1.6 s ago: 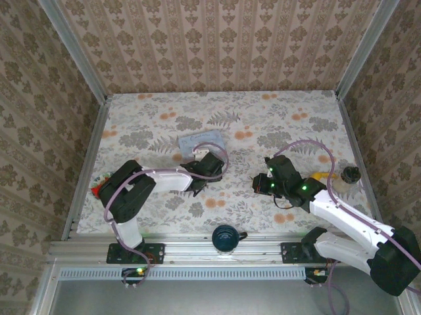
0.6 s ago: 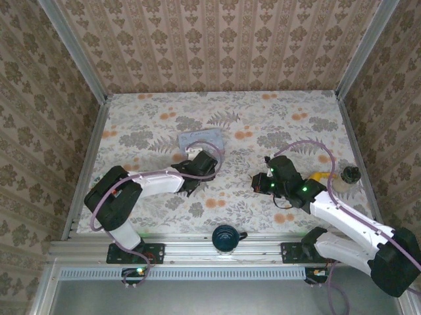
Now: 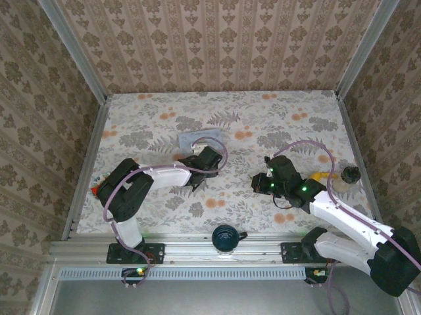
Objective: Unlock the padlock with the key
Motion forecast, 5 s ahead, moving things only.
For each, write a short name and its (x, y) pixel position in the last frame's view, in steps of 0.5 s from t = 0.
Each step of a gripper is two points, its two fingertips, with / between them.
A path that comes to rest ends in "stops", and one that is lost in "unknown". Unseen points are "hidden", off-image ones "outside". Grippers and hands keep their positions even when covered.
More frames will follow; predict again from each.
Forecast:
light blue tin box: (201, 144) (201, 143) (201, 141) (201, 140) (202, 139) (203, 139) (205, 144) (207, 148) stops
small silver key: (251, 177) (251, 178) (250, 178) (250, 178) (250, 178) (249, 179) (242, 186) (232, 185) (224, 181) (222, 178) (222, 176)
robot's left gripper: (197, 166)/(212, 165) (197, 164)/(209, 164) (197, 162)/(208, 163) (197, 159)/(208, 160) (199, 159)/(208, 159) (202, 158)/(209, 158) (207, 165)/(214, 163) (212, 170)/(217, 166) (214, 171)/(219, 167) stops
robot's right gripper: (253, 181)/(253, 182) (252, 182)/(253, 182) (252, 182)/(252, 182) (252, 182)/(252, 182) (252, 182)/(252, 182) (252, 184)/(252, 184) (247, 190)/(247, 190) (233, 189)/(234, 189) (226, 183)/(226, 183) (224, 181)/(224, 181) (224, 179)/(224, 179)

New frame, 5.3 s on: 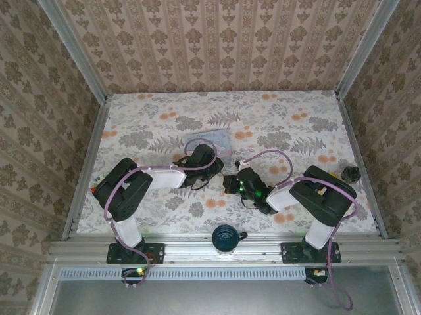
small silver key: (223, 175) (223, 175) (224, 174) (224, 173) (224, 172) (224, 171) (225, 171) (226, 170) (225, 168) stops
robot's right gripper: (225, 178)/(225, 178) (225, 178)/(225, 178) (225, 177)/(225, 177) (224, 175)/(225, 175) (224, 175)/(225, 175) (226, 173)/(226, 173) (226, 172)/(226, 172) (226, 172)/(226, 172) stops

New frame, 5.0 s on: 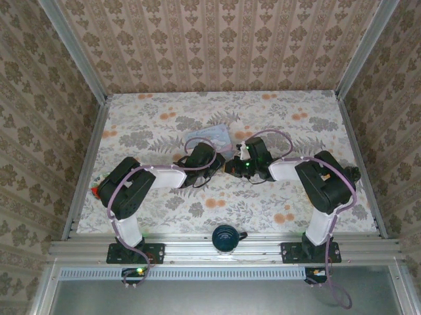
light blue tin box: (210, 146) (207, 144) (203, 142) stops
robot's left gripper: (220, 165)/(224, 161) (218, 164)/(222, 160) (217, 163)/(220, 158) (217, 163)/(221, 158) (224, 167)/(230, 160) (220, 179)/(232, 164) (197, 157)/(215, 148) (176, 153)/(199, 149) (170, 157)/(193, 152) (175, 158)/(192, 154) (181, 153)/(191, 151)
robot's right gripper: (224, 169)/(224, 169) (222, 168)/(223, 168) (221, 166)/(221, 166) (223, 166)/(223, 166) (227, 162)/(227, 162) (228, 160)/(228, 160) (228, 160)/(228, 163) (232, 164)/(235, 170) (233, 159)/(249, 164) (221, 159)/(239, 153) (216, 162)/(232, 154)

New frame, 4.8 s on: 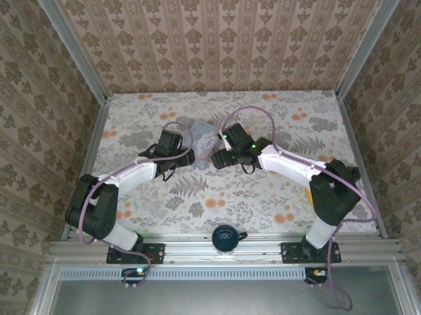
light blue tin box: (201, 144) (200, 138) (200, 135) (201, 135) (202, 135) (210, 140) (214, 142) stops
small black padlock: hidden hidden hidden hidden (216, 145) (220, 153) (222, 157) stops
robot's left gripper: (179, 158)/(191, 156) (181, 144)/(189, 143) (181, 142)/(190, 141) (181, 142)/(189, 141) (179, 142)/(190, 141) (180, 138)/(202, 139) (185, 146)/(207, 150) stops
robot's right gripper: (217, 159)/(234, 152) (214, 163)/(230, 156) (211, 160)/(224, 154) (220, 156)/(225, 153) (220, 156)/(223, 155) (223, 165)/(225, 164) (226, 171)/(227, 172) (225, 171)/(226, 171) (223, 169)/(225, 169) (224, 168)/(225, 168) (223, 164)/(224, 165)

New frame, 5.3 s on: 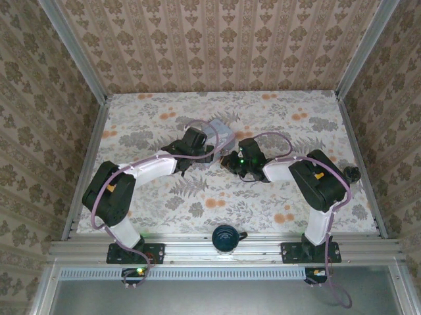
light blue tin box: (213, 142) (212, 142) (211, 142) (211, 142) (211, 142) (214, 145) (217, 150) (220, 156) stops
small black padlock: (224, 154) (224, 153) (224, 152) (224, 151) (225, 151) (227, 154) (231, 159) (234, 165) (237, 165) (238, 164) (240, 161)
robot's left gripper: (186, 149)/(208, 151) (187, 149)/(208, 151) (188, 150)/(208, 152) (189, 151)/(207, 152) (190, 151)/(207, 152) (191, 151)/(206, 151) (197, 146)/(217, 148) (191, 153)/(214, 156) (196, 157)/(212, 158) stops
robot's right gripper: (223, 163)/(224, 164) (223, 161)/(224, 162) (223, 158)/(224, 159) (224, 156)/(225, 157) (225, 156)/(226, 157) (228, 165)/(229, 166) (230, 173)/(231, 174) (232, 173)/(233, 173) (235, 172)/(236, 173) (236, 172)/(237, 173) (239, 165)/(240, 166)

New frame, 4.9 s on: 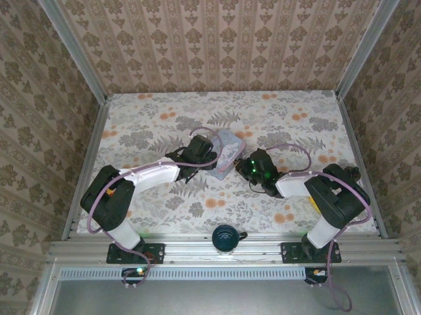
small black padlock: (239, 161) (244, 159) (250, 157) (257, 160) (256, 166) (250, 173) (253, 177) (257, 177) stops
small silver key: hidden hidden hidden hidden hidden (250, 182) (252, 186) (256, 187) stops
robot's left gripper: (197, 157)/(212, 158) (196, 157)/(208, 157) (189, 148)/(199, 148) (182, 150)/(203, 147) (195, 159)/(208, 156) (200, 145)/(210, 142) (204, 140)/(214, 136) (180, 143)/(197, 135) (149, 152)/(168, 143) (120, 172)/(143, 163) (113, 176)/(136, 166)
robot's right gripper: (238, 165)/(239, 166) (241, 164)/(242, 165) (247, 163)/(248, 164) (258, 167)/(259, 168) (254, 175)/(255, 175) (249, 179)/(250, 180) (250, 183)/(252, 183) (256, 184)/(258, 185) (261, 183)/(269, 185) (273, 169)/(289, 173) (279, 155)/(303, 157)

